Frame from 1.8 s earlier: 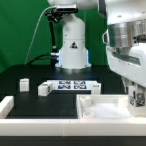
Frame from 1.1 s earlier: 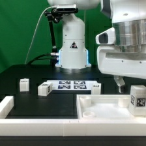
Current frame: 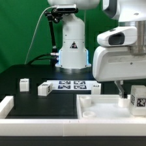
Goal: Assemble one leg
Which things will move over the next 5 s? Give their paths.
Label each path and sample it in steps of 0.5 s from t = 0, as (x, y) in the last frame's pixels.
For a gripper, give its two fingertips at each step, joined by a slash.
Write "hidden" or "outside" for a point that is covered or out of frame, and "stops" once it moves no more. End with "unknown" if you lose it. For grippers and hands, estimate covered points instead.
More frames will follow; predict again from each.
gripper: (127, 98)/outside (132, 97)/(145, 96) (129, 97)/(142, 98) (132, 96)/(140, 99) (135, 95)/(139, 99) (132, 93)/(145, 101) (127, 95)/outside (127, 95)/outside (126, 96)/outside (131, 96)/(144, 96) (131, 96)/(144, 98)

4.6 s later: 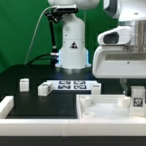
gripper: (132, 96)/(145, 96) (131, 96)/(143, 98) (131, 95)/(139, 99) (135, 95)/(138, 99) (132, 92)/(143, 102) (127, 93)/outside (125, 94)/outside (124, 95)/outside (130, 96)/(143, 96) (132, 95)/(144, 97) (135, 94)/(142, 98)

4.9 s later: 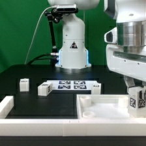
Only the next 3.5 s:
white table leg with tags: (138, 103) (138, 103) (138, 103) (138, 103) (138, 103) (138, 103) (135, 102) (129, 102)
white square tabletop: (113, 109) (113, 109) (112, 109) (112, 109) (112, 109) (112, 109) (111, 109) (107, 108)
gripper: (134, 94)/(143, 98) (137, 94)/(141, 98) (136, 92)/(144, 100) (129, 93)/outside (124, 95)/outside (121, 98)/outside (128, 98)/(142, 97) (124, 97)/(137, 98)

